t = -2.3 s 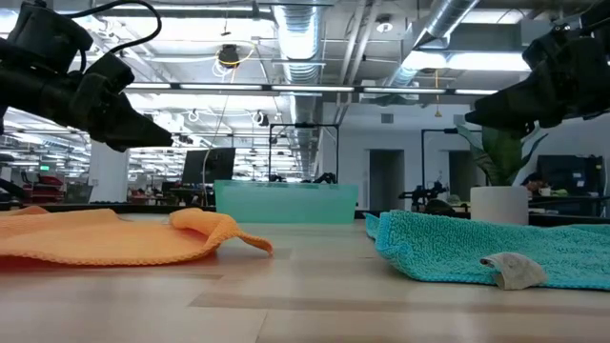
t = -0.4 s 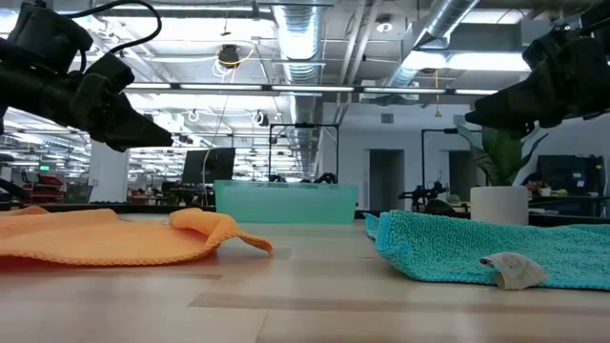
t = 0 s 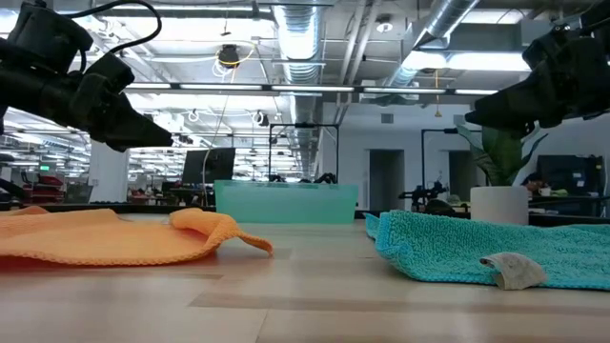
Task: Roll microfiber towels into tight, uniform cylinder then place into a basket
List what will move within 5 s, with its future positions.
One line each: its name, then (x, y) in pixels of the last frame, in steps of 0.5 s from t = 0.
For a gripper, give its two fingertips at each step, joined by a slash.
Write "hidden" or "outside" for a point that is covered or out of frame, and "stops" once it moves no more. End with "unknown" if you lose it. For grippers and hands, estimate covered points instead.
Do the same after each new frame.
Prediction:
orange microfiber towel: (119, 237) (119, 237) (119, 237) (119, 237) (119, 237) (119, 237) (119, 237) (119, 237) (123, 236) (140, 235) (143, 234)
robot's left gripper: (171, 144)/(169, 140) (171, 144)/(169, 140) (170, 146)/(170, 138) (170, 145)/(170, 135) (168, 138)/(164, 125) (176, 56)/(165, 37) (171, 100)/(157, 85) (159, 190)/(145, 188) (178, 227)/(169, 230) (246, 199)/(242, 203) (225, 170)/(223, 175)

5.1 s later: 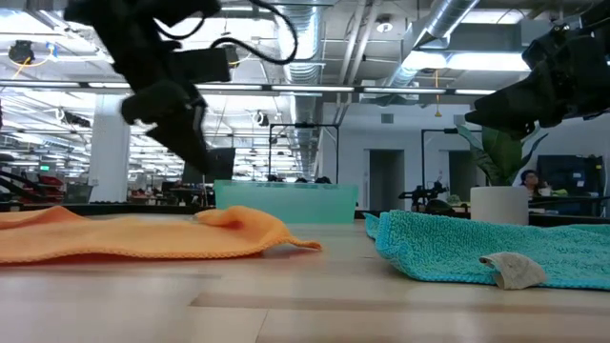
orange microfiber towel: (143, 234) (145, 234) (146, 234) (146, 236) (146, 236) (165, 237) (185, 236) stops
robot's left gripper: (209, 168)/(207, 173) (192, 204)/(190, 210) (218, 212)/(218, 219) (241, 192)/(245, 200) (219, 204)/(218, 207) (250, 234)/(250, 237) (285, 229)/(285, 233) (296, 213)/(296, 215) (282, 189)/(279, 196) (194, 145)/(188, 152) (155, 133)/(145, 141)
robot's right gripper: (471, 107)/(461, 119) (471, 106)/(461, 119) (471, 107)/(461, 119) (471, 107)/(461, 119) (471, 107)/(461, 119) (471, 107)/(462, 120) (471, 107)/(462, 123) (472, 99)/(465, 127) (486, 51)/(471, 87) outside/(468, 28) outside/(424, 43)

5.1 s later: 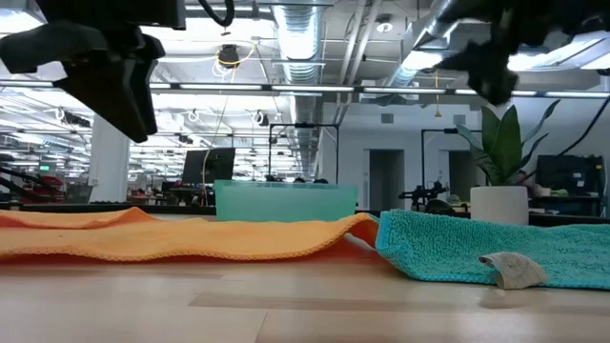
teal microfiber towel: (498, 251) (498, 251) (496, 241) (494, 232) (515, 228) stops
robot's left gripper: (156, 133)/(146, 141) (159, 134)/(150, 141) (161, 133)/(152, 141) (161, 133)/(152, 141) (161, 133)/(152, 141) (160, 133)/(151, 141) (141, 135)/(127, 143) (130, 156)/(122, 169) (133, 189)/(123, 198) (107, 207)/(98, 218) (111, 209)/(102, 219)
robot's right gripper: (436, 23)/(429, 71) (460, 153)/(473, 189) (494, 235)/(518, 251) (449, 231)/(472, 233) (470, 225)/(492, 220) (390, 154)/(405, 161) (323, 104)/(333, 120) (300, 54)/(310, 74) (307, 72)/(317, 88) stops

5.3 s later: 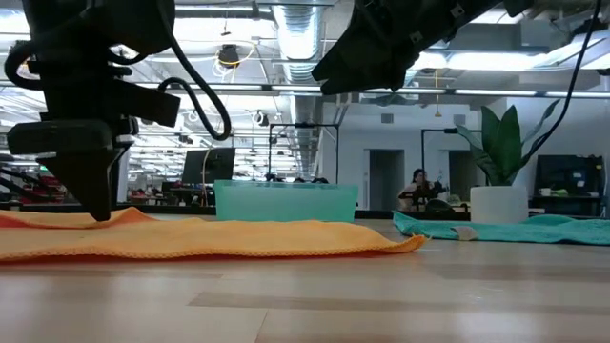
orange microfiber towel: (190, 236) (188, 236) (186, 236) (184, 236) (184, 236) (181, 236) (175, 235) (167, 231) (154, 226) stops
robot's left gripper: (114, 209)/(107, 219) (100, 223)/(92, 234) (100, 211)/(92, 221) (106, 214)/(102, 220) (101, 214)/(100, 223) (84, 220)/(89, 229) (90, 222)/(91, 226) (110, 207)/(110, 207) (88, 165)/(88, 165) (89, 152)/(89, 152) (78, 166)/(78, 166)
robot's right gripper: (309, 76)/(319, 91) (310, 76)/(319, 91) (310, 76)/(319, 91) (310, 76)/(319, 91) (310, 76)/(319, 91) (310, 76)/(319, 91) (310, 76)/(319, 91) (310, 73)/(317, 91) (300, 122)/(305, 131) (288, 157)/(292, 163) (297, 215)/(302, 212)

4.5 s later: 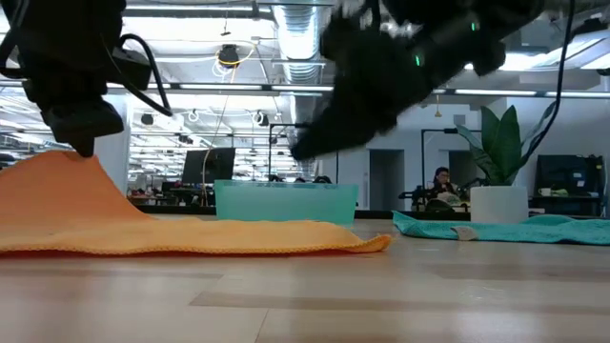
orange microfiber towel: (149, 223) (151, 226) (157, 229) (161, 232) stops
robot's left gripper: (89, 152)/(89, 152) (78, 166)/(78, 166) (69, 186)/(69, 186) (64, 187)/(66, 193) (88, 157)/(91, 168) (94, 133)/(95, 141) (94, 61)/(84, 61) outside outside outside outside
robot's right gripper: (288, 157)/(292, 163) (297, 215)/(302, 212) (317, 234)/(321, 229) (319, 235)/(322, 230) (321, 226)/(324, 222) (341, 200)/(339, 198) (363, 68)/(358, 76) outside outside outside/(362, 4) (367, 14)/(359, 24)

